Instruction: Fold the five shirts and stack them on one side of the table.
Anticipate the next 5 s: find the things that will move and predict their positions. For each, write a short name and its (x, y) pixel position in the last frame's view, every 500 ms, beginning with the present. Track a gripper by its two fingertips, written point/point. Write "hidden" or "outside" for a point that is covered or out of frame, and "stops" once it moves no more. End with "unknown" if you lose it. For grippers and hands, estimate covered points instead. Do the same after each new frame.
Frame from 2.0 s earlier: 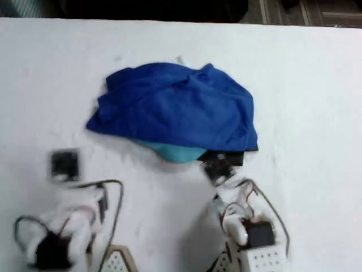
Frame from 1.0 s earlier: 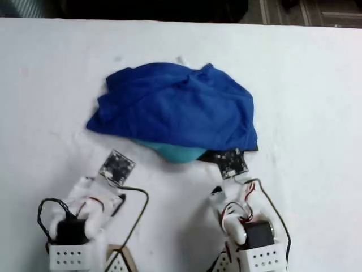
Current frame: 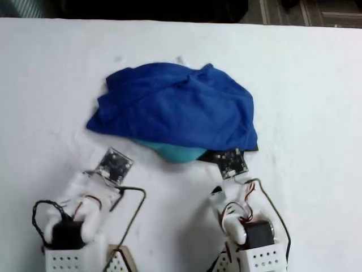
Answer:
blue shirt: (179, 108) (179, 108) (179, 108) (179, 108) (179, 108) (179, 108) (177, 106) (172, 103) (106, 95) (20, 117) (34, 118)
teal shirt: (171, 130) (171, 130) (171, 130) (171, 130) (171, 130) (171, 130) (166, 127) (153, 117) (88, 108) (7, 139) (20, 151)
left gripper: (93, 174)/(97, 176) (90, 141)/(94, 143) (76, 125)/(80, 127) (70, 120)/(74, 122) (87, 124)/(99, 133) (118, 124)/(141, 141) (131, 115)/(154, 133) (123, 101)/(134, 109) (59, 86)/(64, 91) outside outside

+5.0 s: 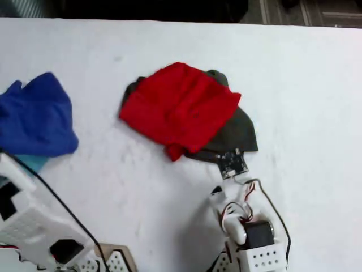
red shirt: (179, 109) (179, 109) (179, 109) (145, 109) (88, 110) (37, 114) (18, 131) (25, 137) (31, 135) (33, 137) (34, 139)
left gripper: outside (126, 105)/(153, 120) (146, 123)/(172, 143) (119, 124)/(140, 143) (57, 113)/(69, 123) (7, 103)/(12, 108) outside outside (1, 109)/(33, 118) outside outside
right gripper: (218, 186)/(232, 182) (218, 186)/(232, 182) (218, 186)/(232, 182) (218, 186)/(232, 182) (218, 186)/(232, 182) (218, 186)/(232, 182) (218, 186)/(232, 182) (218, 186)/(232, 182) (215, 185)/(230, 181) (220, 165)/(242, 159) (223, 155)/(247, 148)

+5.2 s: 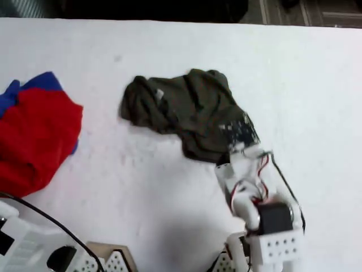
red shirt: (34, 140) (34, 140) (34, 140) (28, 142) (15, 146) stops
left gripper: outside outside (33, 132)/(75, 138) (27, 146)/(59, 148) (0, 151)/(21, 143) (4, 144)/(43, 140) (8, 146)/(45, 144) (8, 146)/(34, 145) (8, 146)/(24, 146) (9, 144)/(25, 145) (13, 136)/(29, 137)
right gripper: (224, 153)/(248, 146) (220, 157)/(244, 148) (214, 156)/(238, 146) (213, 151)/(238, 141) (211, 144)/(235, 135) (212, 142)/(235, 131) (236, 141)/(259, 132) (243, 146)/(264, 138) (245, 153)/(260, 146) (244, 141)/(249, 138) (236, 83)/(241, 80)

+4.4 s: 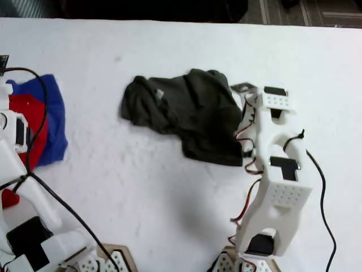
dark olive printed shirt: (193, 114) (193, 111) (193, 109) (179, 108) (183, 131) (186, 140) stops
left gripper: (8, 146)/(24, 146) (12, 138)/(28, 139) (17, 129)/(32, 131) (33, 122)/(48, 125) (89, 146)/(103, 155) (139, 129)/(154, 138) (156, 133)/(167, 141) (154, 132)/(158, 135) (139, 114)/(144, 118) (140, 126)/(150, 132) (142, 137)/(155, 147)
right gripper: (246, 153)/(251, 150) (237, 94)/(243, 91) (229, 36)/(234, 33) (195, 7)/(201, 3) (238, 64)/(243, 61) (265, 108)/(269, 104) (269, 115)/(274, 112) (270, 113)/(275, 109) (272, 103)/(277, 100) (272, 105)/(276, 101) (271, 107)/(276, 103)

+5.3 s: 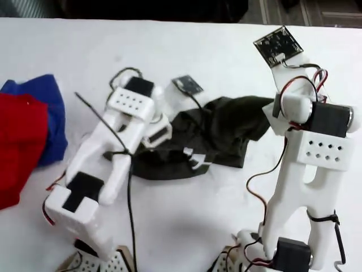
dark olive printed shirt: (186, 141) (186, 141) (186, 141) (186, 141) (188, 136) (192, 111) (192, 85) (192, 91) (194, 133) (196, 139) (190, 135)
left gripper: (143, 144)/(158, 155) (145, 140)/(161, 150) (148, 135)/(163, 145) (153, 135)/(162, 141) (148, 123)/(152, 126) (104, 66)/(109, 70) (40, 24)/(45, 27) (3, 27)/(8, 29) (5, 63)/(10, 65) (40, 71)/(45, 74) (76, 66)/(81, 70)
right gripper: (271, 108)/(275, 104) (271, 108)/(275, 104) (271, 108)/(275, 104) (271, 108)/(275, 104) (279, 96)/(284, 93) (313, 38)/(318, 36) outside outside outside (335, 20)/(341, 19) (275, 21)/(281, 19)

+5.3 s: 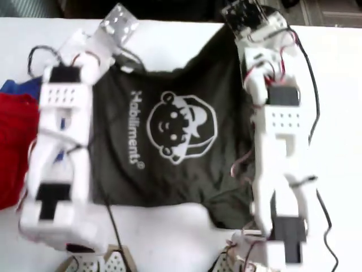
dark olive printed shirt: (187, 133) (189, 122) (189, 134) (190, 145) (191, 154) (192, 159) stops
left gripper: (97, 63)/(102, 67) (103, 54)/(108, 57) (99, 73)/(103, 77) (95, 104)/(100, 108) (92, 137)/(97, 141) (93, 162)/(97, 165) (93, 170)/(97, 172) (93, 176)/(103, 183) (91, 167)/(103, 174) (88, 153)/(101, 160) (86, 142)/(100, 148)
right gripper: (240, 22)/(245, 19) (246, 15)/(251, 12) (252, 57)/(257, 54) (258, 104)/(263, 101) (266, 151)/(270, 148) (271, 193)/(275, 191) (270, 206)/(275, 204) (270, 207)/(278, 204) (259, 186)/(270, 181) (246, 158)/(258, 153) (235, 137)/(249, 130)

